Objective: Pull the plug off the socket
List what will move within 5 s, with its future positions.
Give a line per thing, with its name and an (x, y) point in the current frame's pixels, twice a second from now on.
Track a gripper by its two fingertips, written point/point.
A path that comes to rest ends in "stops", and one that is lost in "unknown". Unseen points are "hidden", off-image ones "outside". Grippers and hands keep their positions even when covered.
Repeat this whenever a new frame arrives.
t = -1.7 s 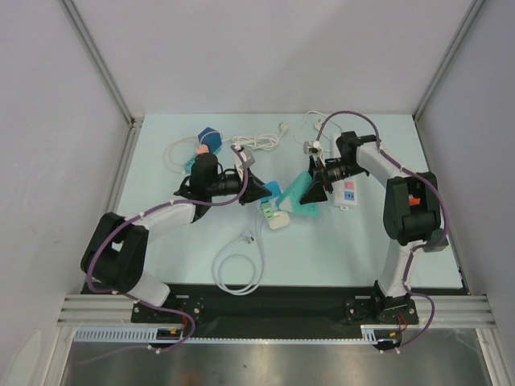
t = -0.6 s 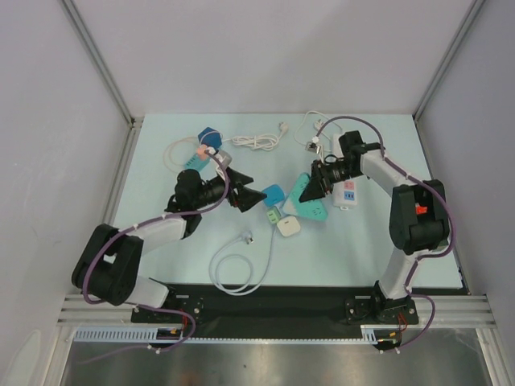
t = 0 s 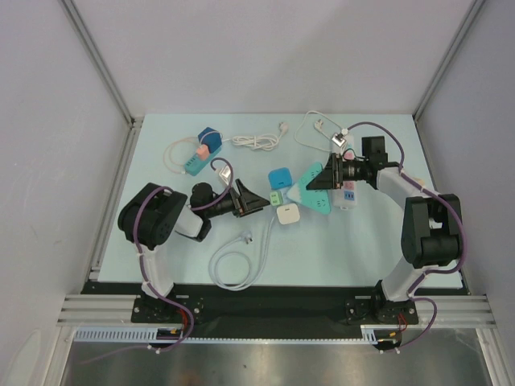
teal triangular socket adapter: (311, 191) (314, 187) (317, 183) (317, 180) (310, 174) (308, 167) (307, 166) (306, 165) (305, 164) (304, 168) (306, 169)
bright blue square plug adapter: (280, 178) (282, 172) (285, 167) (283, 165) (273, 165) (269, 159) (267, 160) (268, 160) (268, 159) (264, 159) (248, 155)
white square plug adapter: (288, 214) (290, 209) (292, 205) (292, 204) (287, 204) (285, 198) (284, 198) (284, 196) (283, 194) (280, 195) (261, 190)
small light green plug: (276, 198) (278, 193) (280, 189) (279, 187) (272, 189) (269, 183) (267, 183) (268, 182) (268, 181) (266, 183) hidden
round pale blue socket: (285, 195) (287, 191) (289, 186) (288, 184) (282, 184) (278, 179) (277, 179) (277, 177) (277, 176) (273, 177) (254, 172)
robot's left gripper: (263, 206)/(269, 201) (265, 201)/(270, 198) (256, 162)/(268, 172) (260, 173)/(271, 181) (265, 174)/(273, 185) (271, 177)/(274, 187) (272, 179)/(274, 186) (269, 178)/(275, 186) (269, 176)/(275, 185) (267, 176)/(271, 185) (244, 173)/(256, 174)
robot's right gripper: (307, 187)/(308, 187) (308, 183)/(309, 183) (314, 177)/(314, 177) (312, 175)/(312, 174) (306, 170)/(305, 169) (302, 164)/(301, 163) (300, 163)/(299, 162) (299, 163)/(298, 161) (299, 161)/(299, 159) (301, 165)/(300, 162) (304, 167)/(302, 164)

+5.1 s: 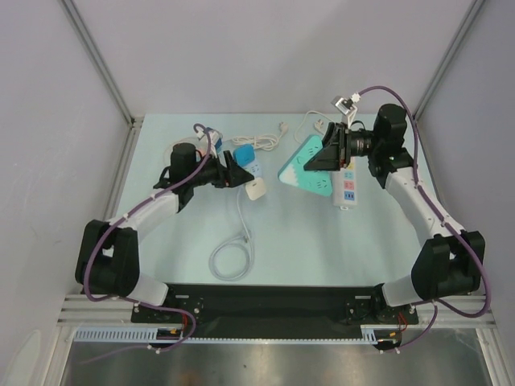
teal triangular socket adapter: (307, 170) (340, 163) hidden hidden (390, 166) hidden (390, 166) stops
bright blue square plug adapter: (244, 154) (244, 151) (238, 155) (235, 161) (235, 163) (237, 165) (245, 171) (263, 188) (267, 195) stops
white square plug adapter: (256, 189) (258, 186) (250, 191) (246, 196) (246, 199) (248, 200) (254, 207) (264, 225) (267, 232) (268, 232) (267, 228)
small light green plug: hidden hidden hidden hidden hidden (235, 185) (242, 191) (255, 207) (259, 213) stops
round pale blue socket: (249, 170) (251, 167) (244, 171) (241, 176) (241, 179) (243, 180) (250, 187) (265, 205) (269, 212) (270, 212) (270, 207)
robot's left gripper: (240, 176)/(253, 177) (241, 172)/(253, 173) (233, 176)/(246, 180) (229, 183)/(243, 187) (229, 183)/(242, 188) (232, 184)/(244, 188) (240, 190)/(250, 195) (256, 205)/(263, 216) (261, 211)/(265, 223) (261, 212)/(266, 224) (261, 199)/(267, 212)
robot's right gripper: (305, 166)/(303, 163) (333, 162)/(339, 159) (377, 153)/(385, 150) (386, 157)/(393, 154) (385, 159)/(396, 152) (379, 162)/(400, 150) (337, 170)/(355, 150) (293, 193)/(292, 172) (274, 211)/(268, 190) (263, 201)/(263, 198) (266, 186)/(267, 184)

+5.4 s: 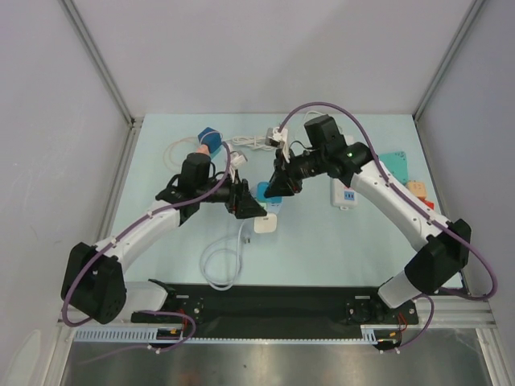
bright blue square plug adapter: (270, 191) (297, 173) (325, 166) hidden hidden hidden (386, 191) hidden (386, 191) stops
white square plug adapter: (265, 224) (259, 219) (260, 219) (258, 217) (256, 215) (259, 209) (267, 196) (269, 192) stops
small light green plug: (260, 207) (253, 200) (253, 201) (250, 199) (247, 198) (247, 192) (251, 181) (252, 177) (252, 175) stops
round pale blue socket: (268, 202) (259, 195) (260, 194) (257, 192) (254, 191) (254, 186) (257, 175) (259, 171) (258, 168) stops
robot's left gripper: (257, 202)/(266, 211) (250, 199)/(260, 207) (253, 197)/(260, 209) (247, 196)/(257, 207) (244, 195)/(255, 205) (246, 192)/(255, 197) (252, 179)/(258, 182) (252, 171)/(257, 175) (255, 173)/(260, 177) (255, 166)/(263, 177) (254, 167)/(265, 179)
robot's right gripper: (265, 194)/(266, 191) (294, 173)/(295, 170) (317, 163)/(320, 161) (371, 189)/(375, 187) (380, 189)/(388, 185) (364, 182)/(382, 171) (297, 203)/(303, 187) (276, 196)/(276, 190) (270, 191)/(270, 188) stops

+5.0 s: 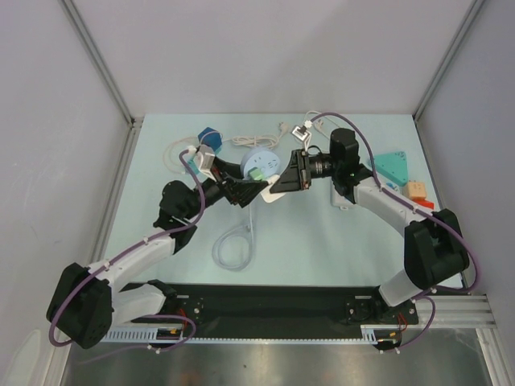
white square plug adapter: (272, 189) (279, 196) hidden hidden hidden hidden (391, 209) (391, 209) hidden hidden hidden
small light green plug: (256, 175) (246, 169) (243, 174) (242, 179) (243, 183) (248, 189) (258, 199) (265, 209) (269, 209) (271, 207) (274, 202)
round pale blue socket: (261, 165) (244, 159) (243, 166) (244, 172) (246, 176) (253, 183) (266, 197) (273, 207) (276, 208) (278, 205) (283, 201)
robot's left gripper: (254, 167)/(266, 179) (238, 164)/(255, 172) (236, 163)/(253, 171) (235, 176)/(250, 185) (238, 179)/(250, 189) (244, 182)/(254, 192) (261, 198)/(265, 208) (267, 206)/(270, 218) (271, 209)/(274, 220) (274, 204)/(276, 216) (264, 186)/(275, 201)
robot's right gripper: (269, 191)/(269, 191) (278, 198)/(278, 196) (329, 188)/(332, 185) (383, 196)/(386, 194) (388, 210)/(394, 205) (377, 212)/(394, 197) (318, 207)/(329, 185) (290, 207)/(294, 193) (280, 213)/(280, 199) (280, 211)/(279, 208) (287, 204)/(288, 200)

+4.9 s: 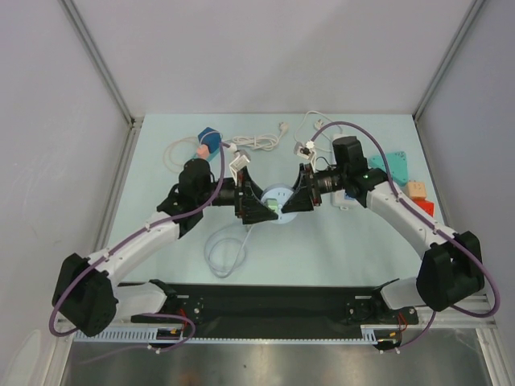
small light green plug: (272, 205) (281, 195) hidden hidden hidden (288, 207) (317, 234) (353, 233) (385, 232) (393, 244) (394, 244)
round pale blue socket: (279, 204) (293, 194) (297, 189) (299, 188) (302, 187) (322, 179) (315, 168) (318, 151) (327, 155) (335, 152) (340, 150)
robot's left gripper: (272, 200)/(277, 214) (254, 177)/(272, 189) (276, 182)/(294, 191) (288, 179)/(293, 182) (288, 181)/(294, 185) (285, 200)/(290, 205) (315, 230)/(319, 233) (353, 228)/(357, 229) (381, 225)/(385, 224) (380, 226)/(395, 220) (343, 237)/(362, 243)
robot's right gripper: (282, 209)/(282, 205) (294, 198)/(297, 195) (296, 193)/(300, 192) (299, 190)/(303, 189) (302, 190)/(307, 188) (321, 182)/(327, 182) (314, 172)/(318, 172) (317, 154)/(321, 153) (331, 158)/(335, 157) (337, 157)/(341, 156) (341, 154)/(345, 153)

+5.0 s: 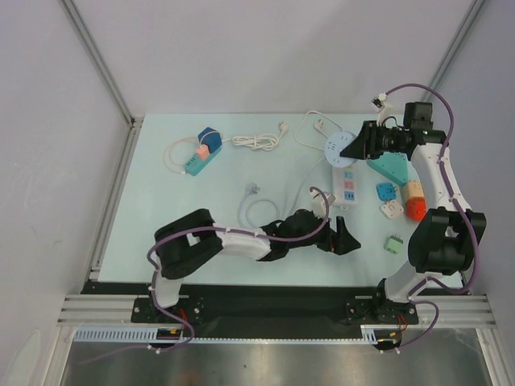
round pale blue socket: (340, 150) (317, 156) (309, 160) stops
teal rectangular power strip: (202, 159) (202, 159) (202, 159) (202, 159) (202, 159) (202, 159) (202, 159) (203, 159) (209, 165) (240, 178) (277, 190)
dark blue cube adapter: (210, 139) (210, 139) (210, 139) (210, 139) (210, 139) (210, 139) (210, 139) (210, 140) (214, 145) (238, 156) (270, 167)
small pink plug: (202, 151) (202, 151) (202, 151) (202, 151) hidden (202, 151) (202, 151) (202, 152) (207, 159) (236, 172) (272, 184)
bundled white power cord: (257, 142) (257, 142) (257, 142) (257, 142) (257, 142) (257, 142) (257, 142) (255, 141) (259, 142) (280, 145) (296, 147)
robot's left gripper: (342, 238)/(360, 244) (291, 222)/(310, 236) (227, 185)/(251, 188) (209, 176)/(232, 172) (195, 152)/(219, 148) (194, 143)/(216, 148) (197, 146)/(215, 153) (200, 149)/(212, 154) (206, 152)/(212, 154) (233, 165)/(238, 164) (277, 185)/(282, 182)
robot's right gripper: (342, 154)/(346, 153) (318, 160)/(322, 160) (307, 162)/(313, 163) (312, 158)/(329, 157) (321, 164)/(335, 154) (322, 189)/(329, 176) (325, 188)/(332, 176) (329, 186)/(336, 175) (330, 186)/(337, 176) (308, 192)/(315, 185) (280, 202)/(295, 201)

